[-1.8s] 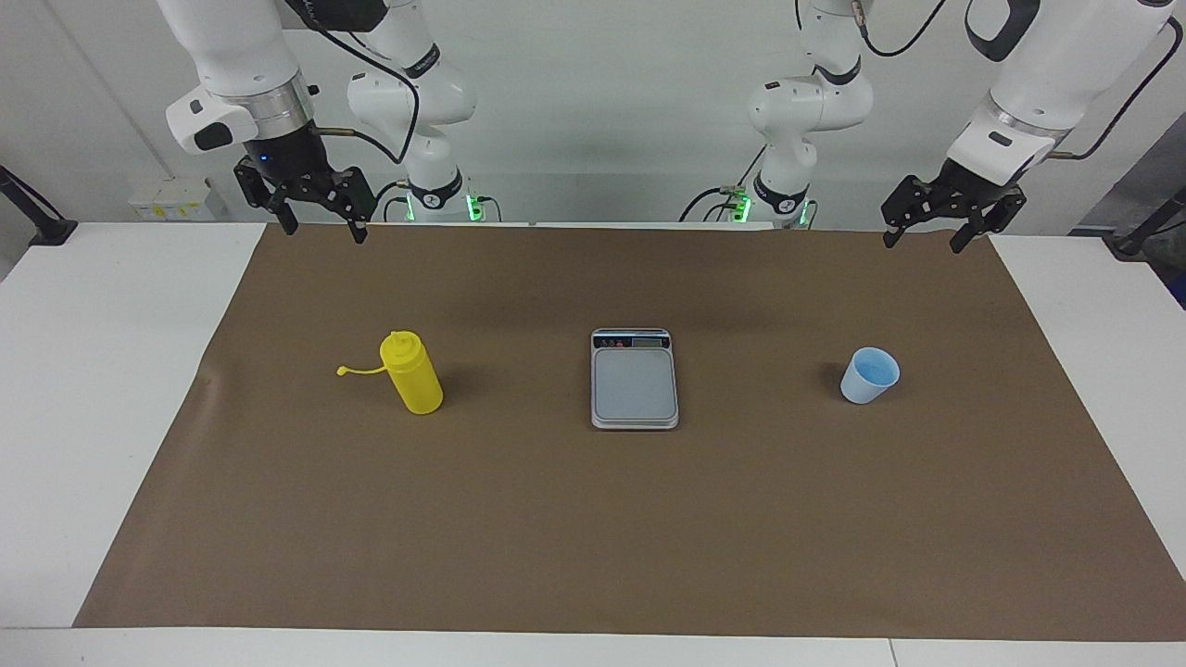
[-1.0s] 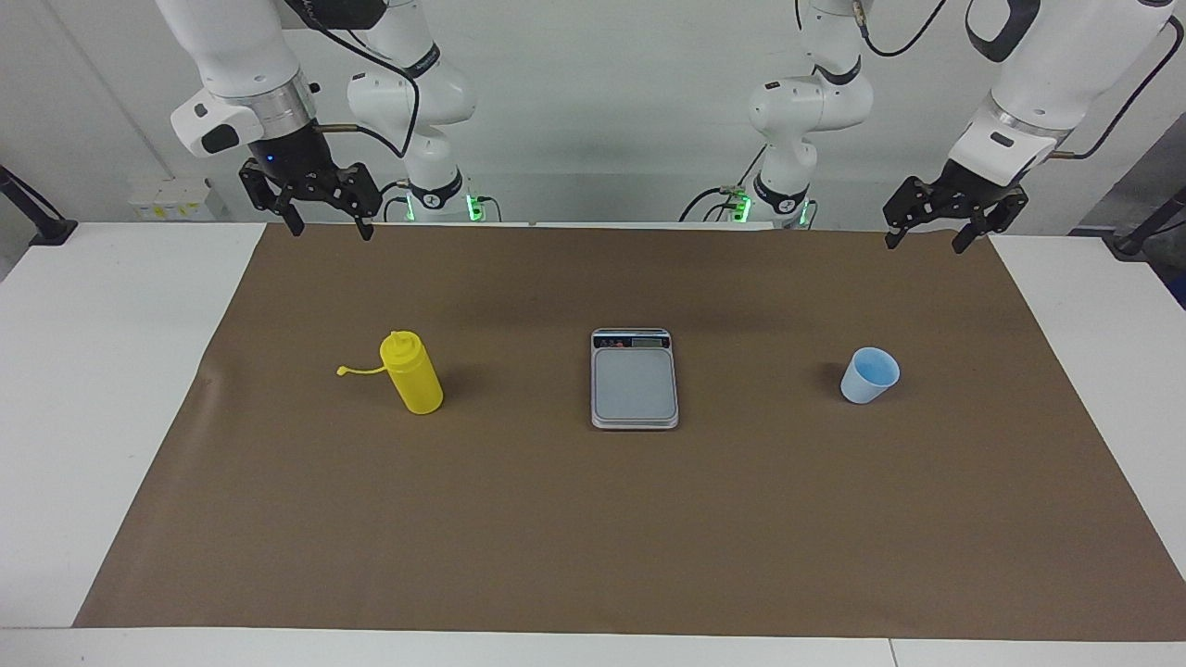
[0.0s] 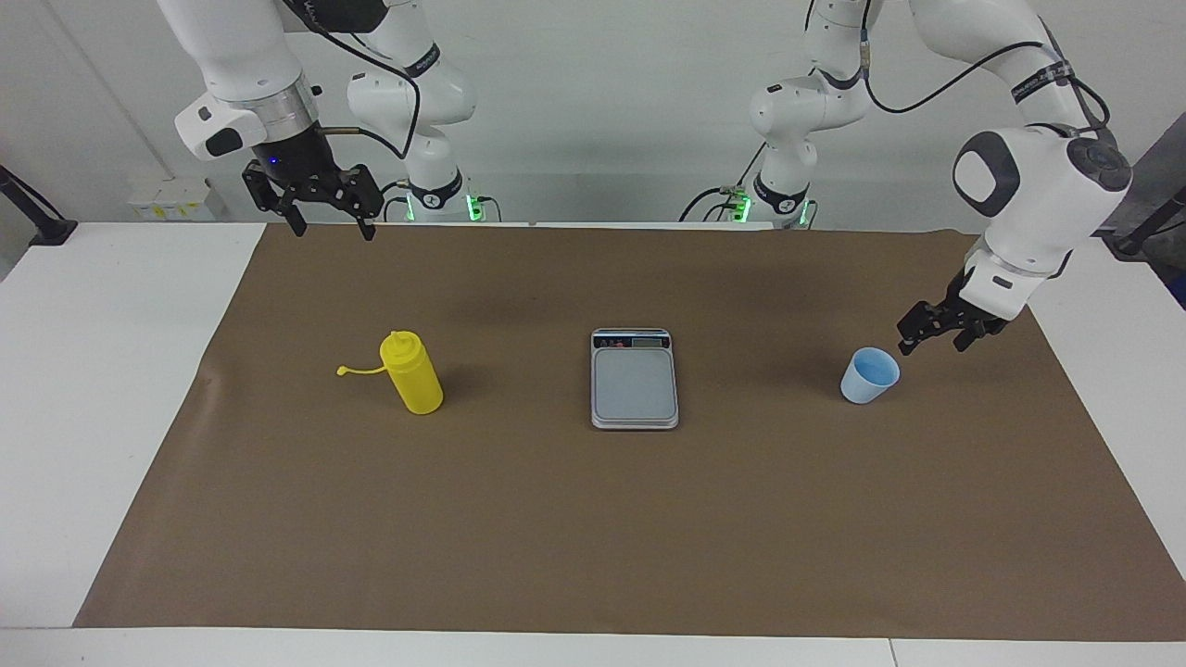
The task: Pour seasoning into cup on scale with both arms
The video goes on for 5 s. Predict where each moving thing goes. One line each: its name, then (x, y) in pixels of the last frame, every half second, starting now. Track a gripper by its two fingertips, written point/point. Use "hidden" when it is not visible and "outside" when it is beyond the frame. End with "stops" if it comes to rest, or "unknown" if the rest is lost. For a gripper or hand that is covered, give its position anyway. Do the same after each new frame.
blue plastic cup: (869, 374) (869, 374) (869, 374) (871, 372) (889, 368) (854, 368) (751, 363) (685, 358) (653, 359) (639, 359) (633, 358)
robot's left gripper: (910, 349)/(961, 345) (890, 369)/(937, 363) (876, 374)/(919, 366) (887, 374)/(892, 373) (917, 363)/(919, 363) (876, 370)/(878, 370) (771, 361)/(773, 361) (702, 352)/(703, 352) (669, 360)/(670, 360) (656, 357)/(658, 357) (654, 358)/(655, 358)

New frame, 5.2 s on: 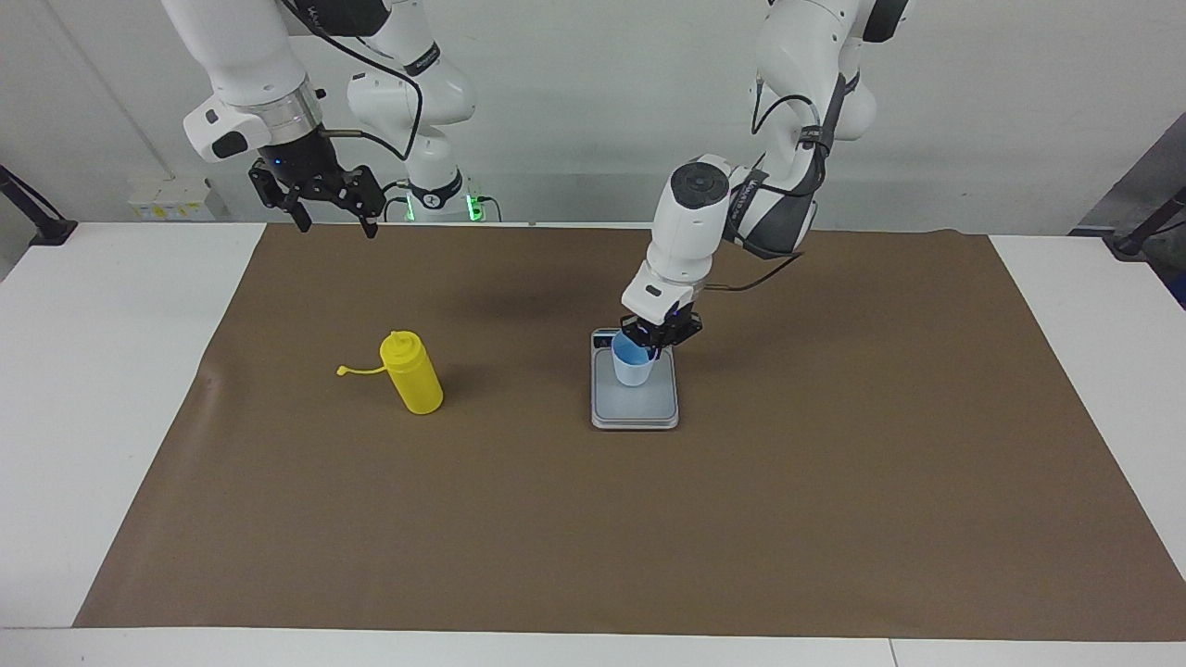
robot's left gripper: (651, 358)/(653, 358) (648, 359)/(654, 358) (655, 362)/(702, 356) (744, 369)/(799, 361) (810, 358)/(868, 355) (860, 311)/(923, 310) (891, 282)/(955, 281) (896, 271)/(958, 271) (890, 256)/(954, 258) (888, 254)/(951, 256) (896, 247)/(961, 248)
robot's right gripper: (308, 228)/(370, 233) (308, 228)/(370, 233) (308, 228)/(370, 233) (309, 228)/(371, 233) (293, 233)/(359, 229) (278, 263)/(340, 243) (292, 289)/(348, 258) (311, 307)/(359, 269) (324, 325)/(368, 285) (333, 350)/(372, 309) (363, 373)/(396, 331)

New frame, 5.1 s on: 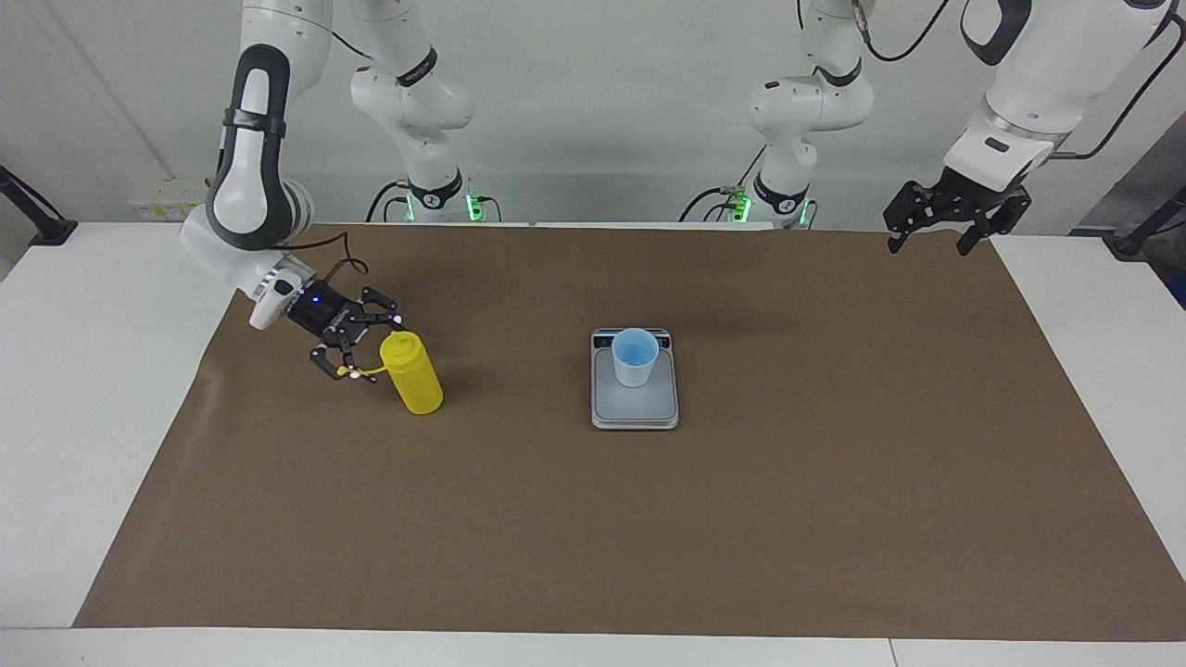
yellow squeeze bottle: (411, 372) (411, 372) (413, 371) (411, 374) (404, 378) (426, 369) (476, 376) (520, 379) (532, 376) (542, 372) (552, 366)
robot's right gripper: (376, 379)/(407, 337) (402, 398)/(431, 355) (414, 399)/(442, 356) (419, 397)/(439, 369) (416, 401)/(433, 375) (434, 396)/(452, 368) (476, 407)/(497, 382) (514, 408)/(527, 387) (536, 400)/(534, 383) (550, 393)/(536, 380) (564, 384)/(544, 372)

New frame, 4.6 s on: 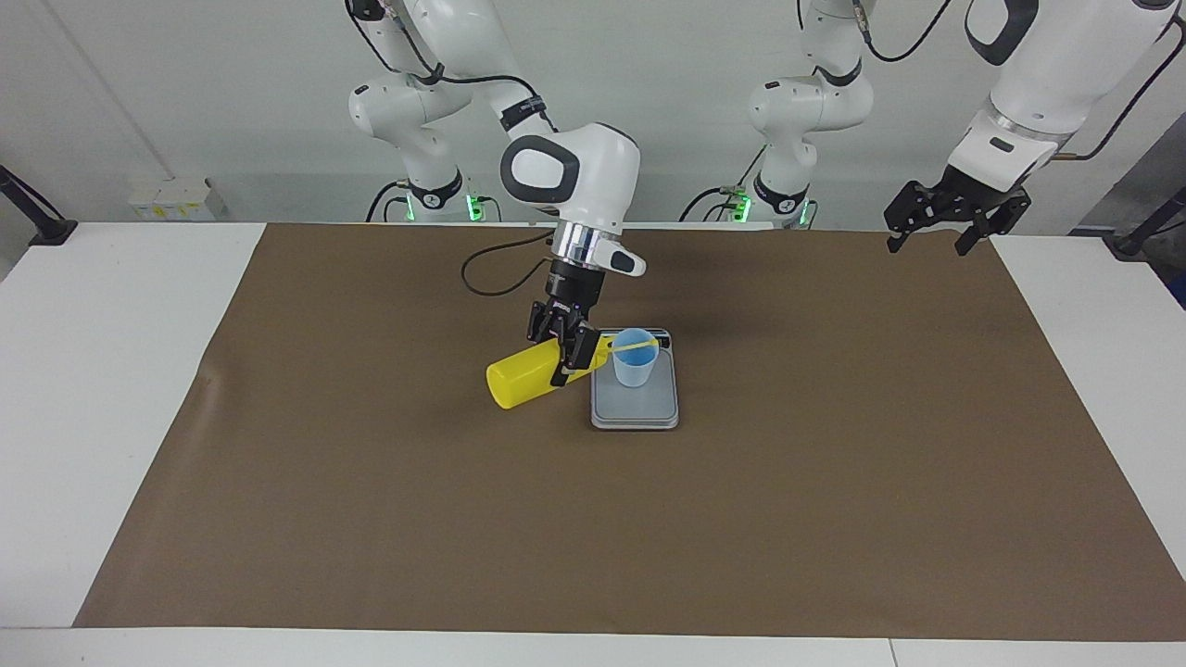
yellow squeeze bottle: (547, 371) (554, 365) (562, 363) (568, 363) (569, 363) (572, 363) (558, 363) (537, 341) (502, 335) (440, 351) (404, 367)
robot's right gripper: (556, 390)/(539, 377) (562, 383)/(543, 372) (567, 384)/(548, 373) (575, 384)/(557, 374) (576, 384)/(558, 374) (578, 384)/(560, 374) (564, 385)/(552, 375) (535, 365)/(536, 352) (497, 360)/(507, 342) (438, 379)/(455, 355) (406, 398)/(424, 373)

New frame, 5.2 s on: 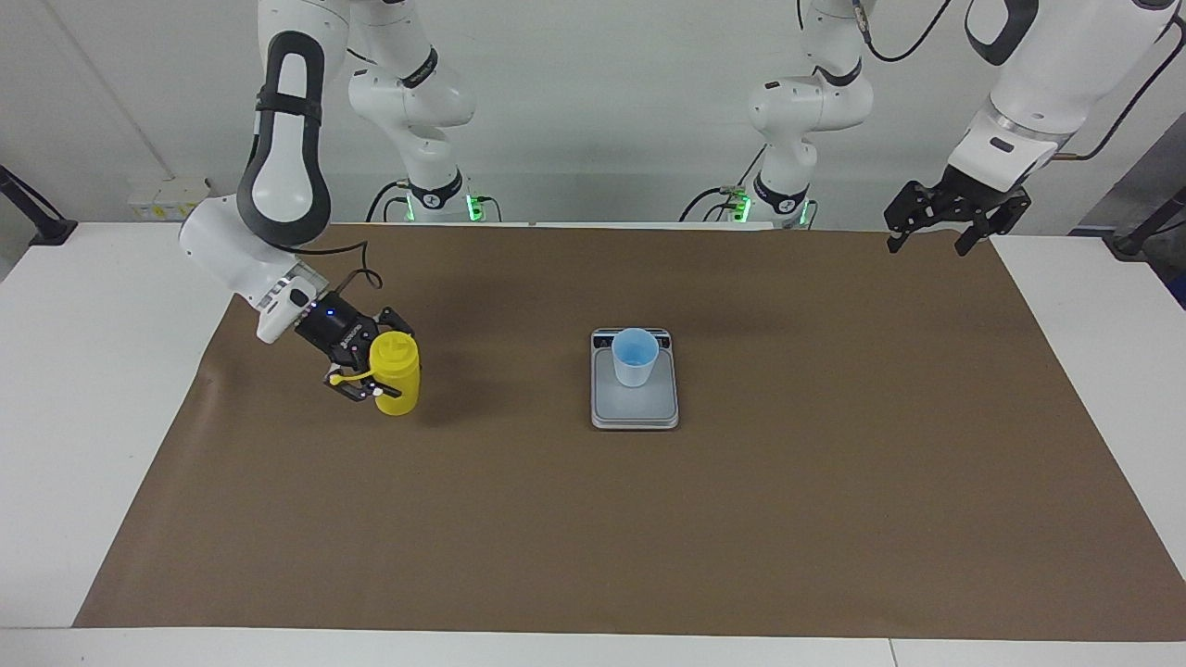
robot's right gripper: (402, 398)/(421, 373) (393, 399)/(411, 374) (397, 409)/(415, 385) (377, 413)/(410, 370) (359, 399)/(389, 357) (322, 368)/(353, 325) (307, 333)/(347, 291) (323, 298)/(377, 266) (321, 278)/(389, 263) (273, 262)/(348, 259) (249, 230)/(324, 231)

